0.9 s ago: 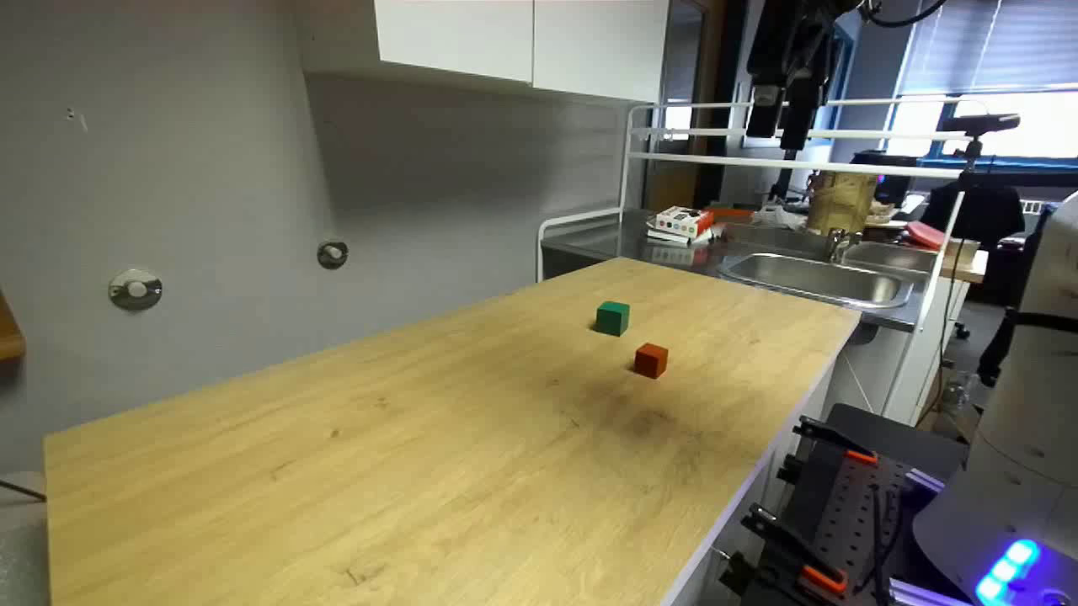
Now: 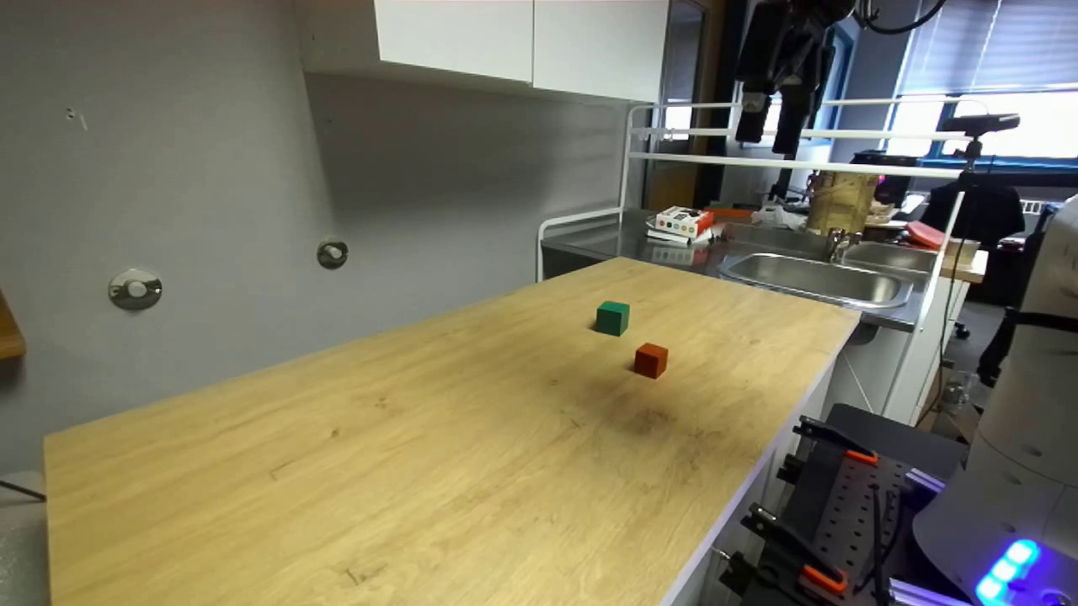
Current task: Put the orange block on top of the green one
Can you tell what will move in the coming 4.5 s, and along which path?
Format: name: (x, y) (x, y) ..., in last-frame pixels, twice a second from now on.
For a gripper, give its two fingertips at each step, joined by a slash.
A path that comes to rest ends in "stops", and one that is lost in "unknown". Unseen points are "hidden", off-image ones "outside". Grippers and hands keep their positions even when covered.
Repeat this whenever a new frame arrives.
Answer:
orange block: (650, 360) (650, 360) (650, 360) (650, 360) (650, 360) (650, 360) (653, 359) (630, 335) (620, 309) (610, 283)
gripper: (781, 152)/(749, 141) (737, 196)/(696, 190) (713, 255)/(671, 254) (692, 303)/(651, 309) (672, 327)/(632, 336) (674, 345)/(633, 354) (670, 358)/(644, 364) (647, 337)/(622, 342) (614, 289)/(590, 292) (623, 283)/(598, 286)

